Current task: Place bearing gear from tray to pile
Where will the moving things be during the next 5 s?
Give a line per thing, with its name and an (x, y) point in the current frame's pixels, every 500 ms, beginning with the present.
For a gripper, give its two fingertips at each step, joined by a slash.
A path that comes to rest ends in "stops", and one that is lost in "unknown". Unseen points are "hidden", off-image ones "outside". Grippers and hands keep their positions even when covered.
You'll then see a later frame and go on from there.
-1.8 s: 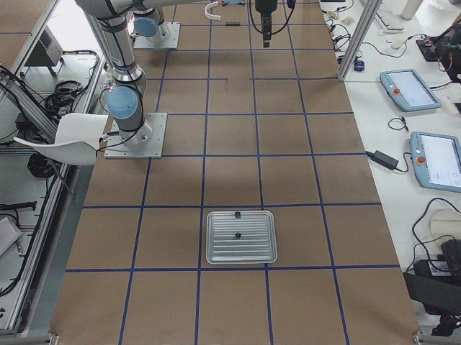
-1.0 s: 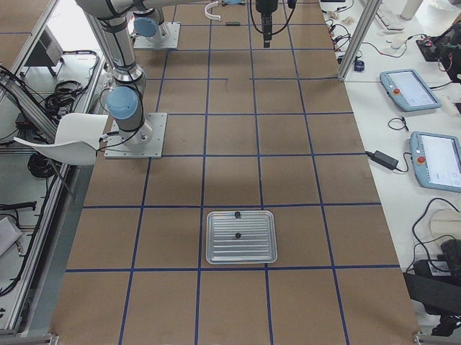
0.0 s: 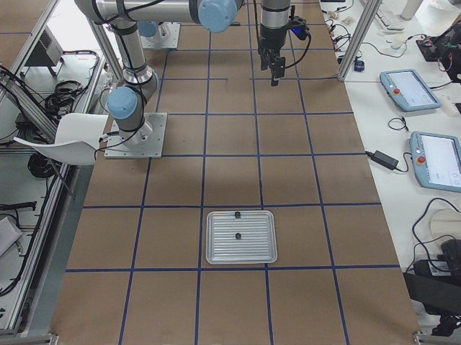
small black bearing gear: (238, 235) (238, 235) (238, 235) hidden hidden hidden hidden hidden hidden (251, 178) (251, 137)
robot's right gripper: (265, 71)/(274, 86) (252, 119)/(266, 139) (239, 185)/(257, 205) (236, 226)/(255, 243) (231, 228)/(247, 246) (232, 226)/(247, 243) (232, 227)/(247, 243) (237, 232)/(241, 238) (237, 233)/(241, 237) (245, 200)/(249, 205) (250, 120)/(252, 124)

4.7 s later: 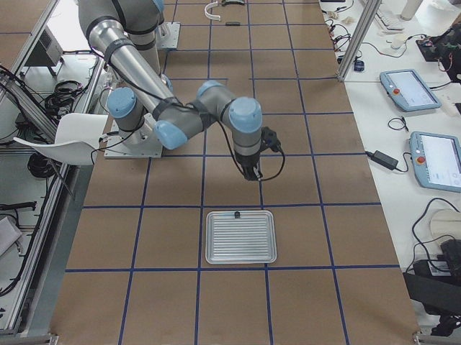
small black bearing gear: (251, 178) (251, 114) (251, 55) (249, 57) (245, 64) (241, 71) (241, 71) hidden hidden (241, 71) (241, 71)
robot's left gripper: outside outside outside outside outside outside outside outside/(247, 8) (246, 24)/(246, 34) (245, 41)/(245, 51) (243, 55)/(243, 66)
robot's right gripper: (248, 172)/(251, 177) (251, 93)/(253, 97) (251, 52)/(251, 56) (248, 53)/(248, 57) (243, 68)/(244, 71) (248, 57)/(252, 68) (247, 60)/(251, 76) (240, 97)/(250, 114) (239, 166)/(257, 182) (237, 202)/(258, 212) (235, 207)/(256, 213)

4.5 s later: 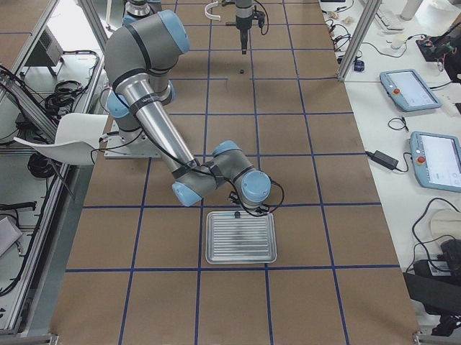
small black bearing gear: (237, 214) (237, 214) (237, 214) hidden hidden hidden (249, 153) (254, 94) (254, 84) (255, 75) (255, 72)
robot's left gripper: (245, 42)/(245, 53) (243, 56)/(243, 67) (243, 63)/(243, 72) (243, 66)/(244, 74) (243, 70)/(243, 74) (243, 70)/(243, 73) (246, 59)/(246, 61) (251, 29)/(250, 32) (245, 10)/(245, 12) (242, 8)/(241, 10) (240, 10)/(239, 13)
robot's right gripper: (237, 203)/(258, 212) (234, 208)/(256, 213) (233, 211)/(253, 216) (235, 212)/(251, 216) (239, 214)/(246, 216) (241, 206)/(247, 208) (247, 146)/(253, 149) (251, 85)/(255, 89) (257, 63)/(260, 67) (254, 69)/(257, 72) (253, 66)/(259, 72)

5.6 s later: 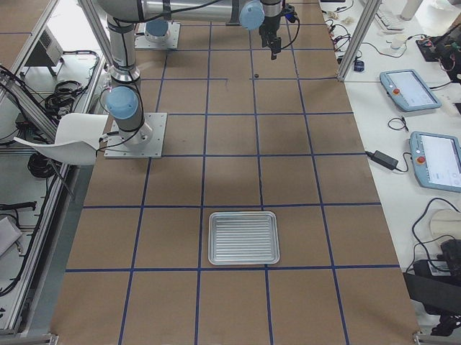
robot's left gripper: (262, 5)/(258, 12) (264, 28)/(262, 37) (257, 55)/(258, 64) (256, 67)/(256, 77) (255, 72)/(256, 77) (256, 74)/(257, 78) (257, 72)/(257, 77) (258, 69)/(259, 72) (262, 40)/(262, 43) (256, 15)/(255, 17) (250, 6)/(249, 8)
robot's right gripper: (265, 48)/(274, 59) (263, 51)/(268, 65) (261, 51)/(265, 66) (263, 47)/(261, 63) (265, 45)/(264, 60) stops

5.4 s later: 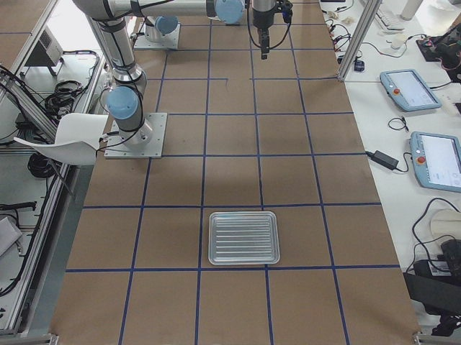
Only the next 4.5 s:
robot's left gripper: (248, 7)/(247, 9) (241, 9)/(240, 11) (237, 12)/(236, 14) (238, 7)/(235, 12) outside/(237, 4) outside outside outside outside/(243, 0) outside

